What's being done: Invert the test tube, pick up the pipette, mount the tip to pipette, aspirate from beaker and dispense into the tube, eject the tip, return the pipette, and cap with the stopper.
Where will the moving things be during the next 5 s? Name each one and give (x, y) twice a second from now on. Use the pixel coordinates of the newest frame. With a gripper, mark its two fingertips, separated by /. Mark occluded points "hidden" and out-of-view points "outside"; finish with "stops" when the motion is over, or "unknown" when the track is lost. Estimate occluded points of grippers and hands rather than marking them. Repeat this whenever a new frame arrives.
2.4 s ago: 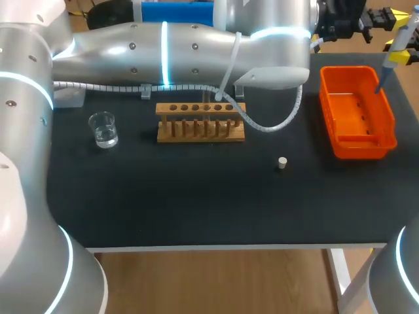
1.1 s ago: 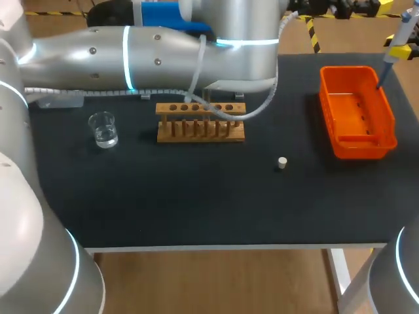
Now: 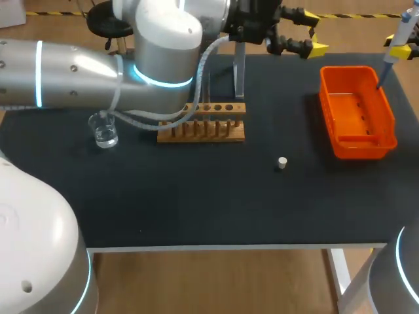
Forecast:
grey and blue pipette: (399, 43) (399, 43) (399, 43) (399, 43) (399, 43) (396, 45) (378, 53) (359, 61) (338, 69) (304, 72) (273, 76)
robot's left gripper: (319, 23)/(326, 48) (284, 42)/(292, 68) (256, 51)/(266, 77) (238, 52)/(248, 78) (232, 56)/(244, 81) stops
robot's right gripper: (388, 50)/(384, 43) (388, 50)/(384, 43) (388, 50)/(384, 43) (388, 50)/(384, 43) (388, 50)/(384, 43) (388, 50)/(384, 43) (382, 55)/(377, 49) (360, 71)/(355, 64) (324, 83)/(320, 76) (291, 85)/(287, 78) (261, 90)/(257, 83)

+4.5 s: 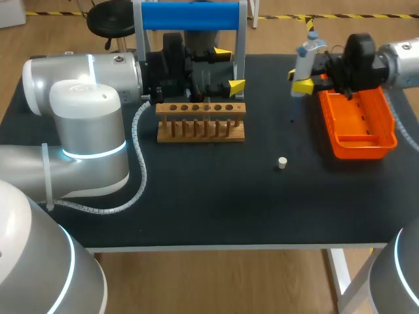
grey and blue pipette: (304, 72) (273, 76) (260, 76) (247, 77) (234, 77) stops
robot's left gripper: (233, 56)/(244, 81) (233, 56)/(244, 81) (233, 56)/(244, 81) (233, 56)/(244, 81) (233, 56)/(244, 81) (236, 63)/(241, 73) stops
robot's right gripper: (291, 85)/(287, 78) (261, 90)/(257, 83) (241, 91)/(237, 84) (228, 89)/(224, 82) (222, 90)/(219, 83) (220, 90)/(217, 83) (219, 91)/(216, 84) (234, 99)/(223, 75) (263, 86)/(256, 63) (249, 51)/(250, 32) (229, 35)/(234, 17)

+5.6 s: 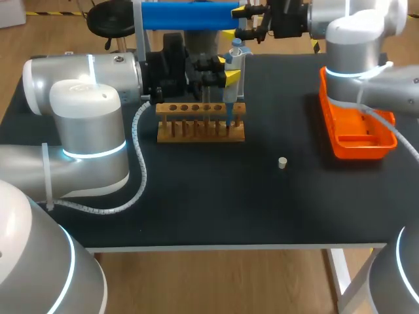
grey and blue pipette: (233, 77) (233, 77) (233, 77) (215, 77) (180, 75) (147, 65) (141, 52) (142, 43) (153, 39) (155, 35) (155, 33)
robot's left gripper: (237, 65)/(240, 71) (237, 65)/(240, 71) (237, 65)/(240, 71) (222, 63)/(226, 69) (181, 64)/(186, 70) (147, 51)/(154, 56) (139, 39)/(146, 43) (141, 31)/(148, 35) (150, 23)/(158, 26) (154, 16)/(162, 18) (152, 12)/(161, 14)

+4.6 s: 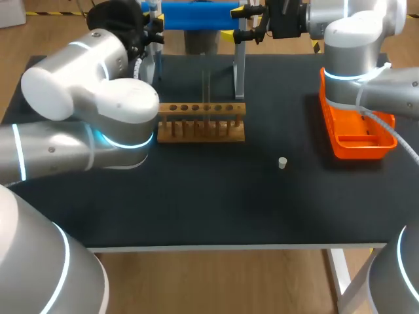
robot's left gripper: (153, 14)/(161, 16) (152, 12)/(160, 14) (150, 13)/(158, 14) (150, 14)/(158, 15) (152, 13)/(160, 13) (151, 11)/(159, 12) (153, 10)/(162, 10) (155, 12)/(163, 12) (155, 14)/(163, 14) (155, 16)/(163, 16) (148, 16)/(170, 16)

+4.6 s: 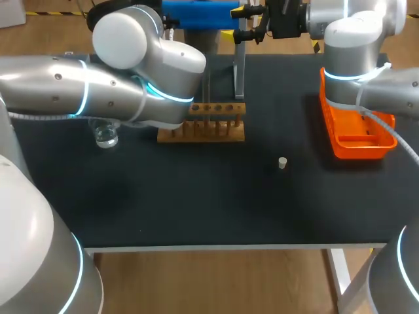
robot's left gripper: (155, 16)/(163, 16) (146, 16)/(173, 15) (146, 8)/(178, 7) (151, 7)/(182, 10) (147, 10)/(176, 22) (157, 25)/(177, 46) (172, 41)/(181, 63) (182, 45)/(187, 68) (193, 56)/(198, 78) (203, 66)/(208, 88) (209, 71)/(215, 92)

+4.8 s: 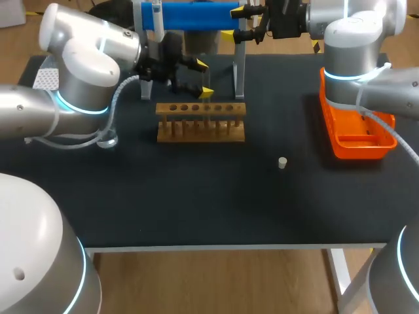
robot's left gripper: (208, 70)/(213, 91) (209, 74)/(216, 95) (210, 79)/(218, 100) (215, 81)/(222, 102) stops
robot's right gripper: (220, 34)/(228, 16) (220, 34)/(228, 16) (220, 34)/(228, 16) (220, 34)/(228, 16) (220, 34)/(228, 16) (220, 34)/(228, 16) (249, 38)/(260, 16) (286, 79)/(302, 58) (303, 121)/(319, 100) (300, 149)/(314, 127) (291, 164)/(304, 141)

